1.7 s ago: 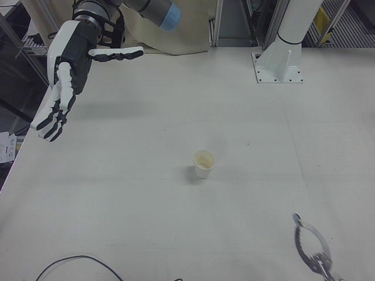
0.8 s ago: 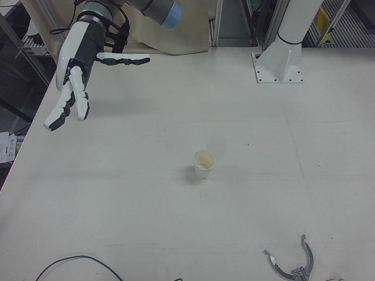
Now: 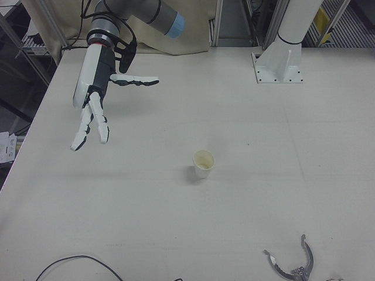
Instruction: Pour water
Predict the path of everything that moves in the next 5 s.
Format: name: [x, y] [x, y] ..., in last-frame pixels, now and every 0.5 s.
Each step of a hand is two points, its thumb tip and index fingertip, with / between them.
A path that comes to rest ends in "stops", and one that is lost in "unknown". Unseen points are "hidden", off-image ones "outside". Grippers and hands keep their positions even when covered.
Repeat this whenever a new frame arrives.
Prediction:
left robot hand: [158, 80]/[104, 142] [161, 83]/[110, 145] [164, 86]/[116, 148] [166, 89]/[120, 152] [163, 94]/[118, 157] [161, 99]/[117, 162] [162, 100]/[117, 164] [163, 100]/[118, 165] [166, 104]/[122, 169] [173, 111]/[133, 174] [191, 117]/[157, 177]

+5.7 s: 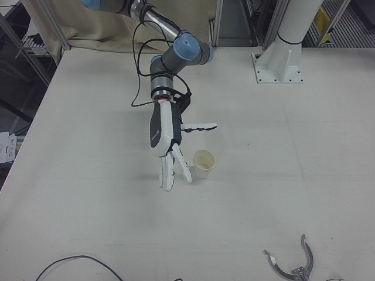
left robot hand: [216, 125]/[190, 181] [218, 132]/[194, 186] [220, 137]/[197, 188] [220, 136]/[196, 187] [216, 136]/[191, 187] [213, 140]/[186, 188] [209, 143]/[181, 188] [213, 144]/[186, 187] [219, 145]/[194, 186] [222, 146]/[199, 186] [224, 148]/[203, 187]

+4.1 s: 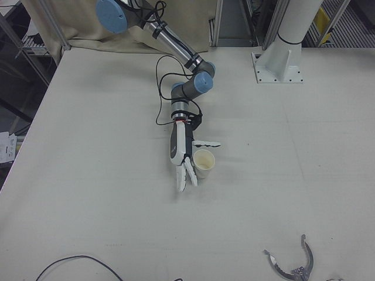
white paper cup: [204, 163] [206, 163] [209, 163] [213, 161] [219, 158] [225, 156] [229, 150] [233, 142] [252, 132] [276, 128] [300, 123]
gray-brown mug: hidden hidden hidden hidden hidden hidden hidden [367, 155] [330, 135] [323, 130] [315, 126]
left robot hand: [220, 145]/[196, 186] [222, 147]/[200, 187] [225, 149]/[204, 188] [229, 150]/[211, 183] [234, 150]/[219, 176] [239, 150]/[227, 169] [243, 147]/[232, 162] [248, 139]/[238, 155] [262, 123]/[261, 146] [289, 119]/[293, 142] [315, 115]/[325, 137]
right robot hand: outside outside outside outside outside outside outside outside [322, 123]/[316, 142] [315, 119]/[309, 138] [309, 114]/[301, 133]

